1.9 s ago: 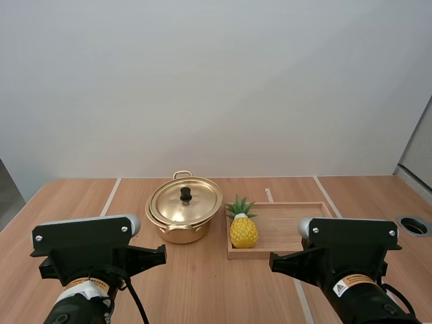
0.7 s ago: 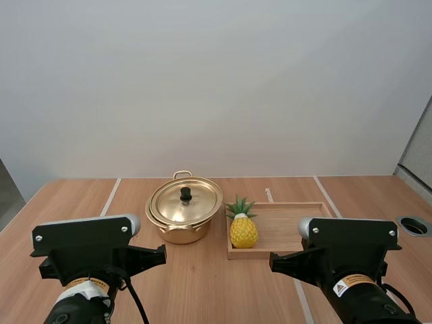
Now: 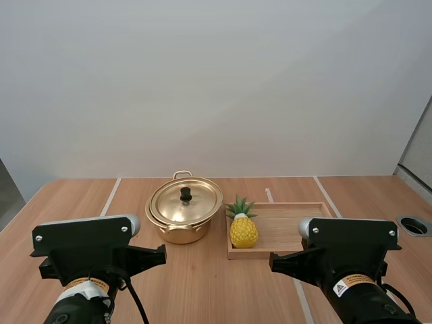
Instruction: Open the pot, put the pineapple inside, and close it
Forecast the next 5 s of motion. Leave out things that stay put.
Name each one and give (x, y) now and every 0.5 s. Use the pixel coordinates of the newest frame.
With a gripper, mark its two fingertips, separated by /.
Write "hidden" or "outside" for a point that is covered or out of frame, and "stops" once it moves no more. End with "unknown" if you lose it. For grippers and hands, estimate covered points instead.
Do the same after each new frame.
left gripper: (105, 227)/(112, 227) (105, 227)/(112, 227) (105, 227)/(112, 227) (103, 215)/(110, 215) (98, 184)/(105, 184) (83, 142)/(92, 142) (55, 83)/(65, 83) (76, 55)/(85, 55) (97, 28)/(105, 28) (119, 20)/(127, 20) (130, 63)/(138, 63)
right gripper: (319, 230)/(325, 230) (319, 230)/(325, 230) (319, 230)/(325, 230) (320, 218)/(327, 218) (324, 189)/(331, 189) (334, 151)/(341, 151) (351, 100)/(360, 99) (337, 96)/(346, 95) (323, 91)/(331, 91) (310, 92)/(317, 92) (308, 105)/(315, 105)

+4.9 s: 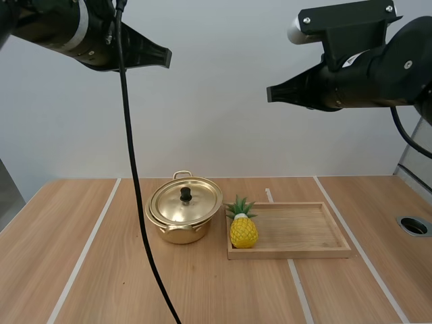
left gripper: (128, 55)/(136, 55) (140, 92)/(149, 93) (146, 104)/(157, 105) (151, 115)/(165, 118) (157, 128)/(173, 132) (163, 153)/(178, 157) (170, 175)/(184, 178) (177, 187)/(190, 189) (182, 197)/(195, 197) stops
right gripper: (308, 103)/(315, 103) (306, 111)/(314, 111) (306, 113)/(314, 113) (306, 114)/(313, 114) (306, 115)/(313, 115) (304, 119)/(312, 119) (303, 122)/(310, 122) stops

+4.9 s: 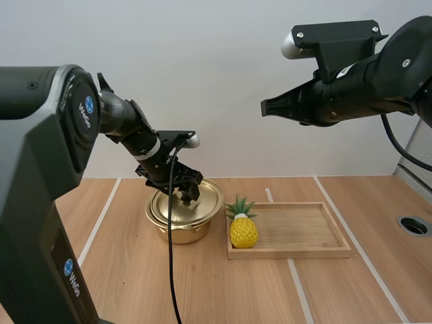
gold pot lid with black knob: (187, 201) (188, 201) (189, 200) (190, 200) (175, 133) (160, 65) (142, 10) (109, 3) (107, 2) (111, 4) (111, 4)
left gripper: (184, 198)/(196, 198) (184, 198)/(195, 199) (185, 198)/(194, 199) (186, 198)/(193, 199) (170, 132)/(178, 133) (155, 66)/(164, 67) (142, 14)/(152, 15) outside outside outside outside
right gripper: (301, 124)/(308, 124) (301, 124)/(308, 124) (301, 125)/(308, 125) (300, 126)/(308, 126) (300, 127)/(308, 127) (300, 128)/(307, 128) (299, 129)/(306, 129) (295, 132)/(302, 132) (280, 136)/(292, 137) (264, 141)/(281, 143) (254, 154)/(271, 154)

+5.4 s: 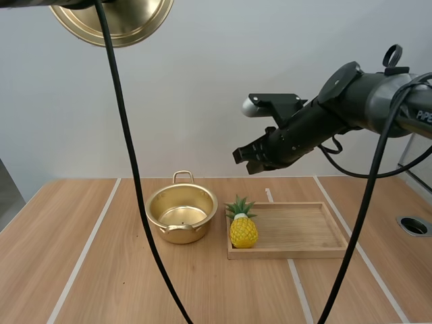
toy pineapple: (242, 225) (242, 225) (242, 225) (242, 225) (242, 225) (242, 225) (242, 225) (244, 224) (245, 218) (247, 202) (251, 146)
right gripper: (250, 173)/(269, 169) (255, 217)/(273, 215) (247, 223)/(266, 219) (240, 227)/(260, 223) (237, 231)/(259, 225) (233, 234)/(258, 227) (231, 238)/(258, 230) (231, 242)/(260, 233) (233, 234)/(262, 225) (234, 218)/(263, 210) (243, 172)/(268, 165)

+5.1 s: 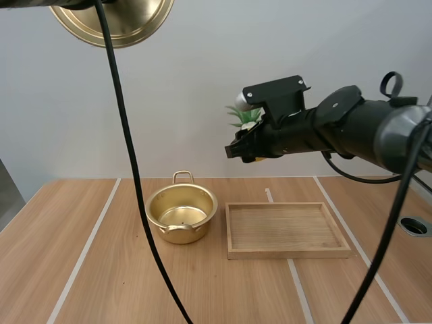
toy pineapple: (252, 133) (252, 122) (229, 129) (199, 155) (190, 177) (188, 190) (184, 197) (182, 200) (182, 202) stops
right gripper: (245, 161)/(269, 154) (245, 153)/(269, 146) (227, 161)/(247, 152) (200, 185)/(217, 174) (191, 205)/(207, 194) (188, 216)/(205, 205) (183, 219)/(201, 209) (180, 221)/(201, 210) (178, 222)/(201, 211) (176, 224)/(201, 212) (171, 197)/(198, 189)

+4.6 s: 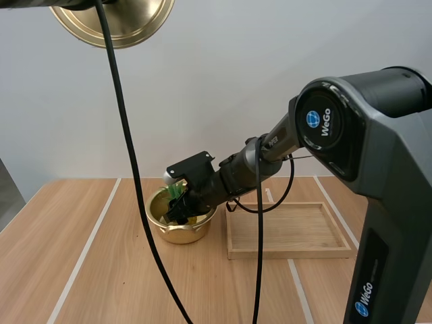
gold pot lid with black knob: (111, 4) (111, 4) (111, 4) (111, 4) (112, 5) (117, 8) (121, 11) (142, 48) (164, 95) (173, 127) (175, 166)
left gripper: outside outside outside outside outside outside (117, 12)/(128, 14) (136, 49)/(146, 51) (158, 97)/(167, 99) (167, 126)/(175, 128) (169, 166)/(177, 167)
right gripper: (175, 224)/(201, 213) (170, 191)/(197, 183) (173, 154)/(201, 149) (217, 103)/(247, 100) (284, 66)/(319, 63) (325, 67)/(362, 65) (366, 68)/(405, 68) (382, 69)/(422, 69) stops

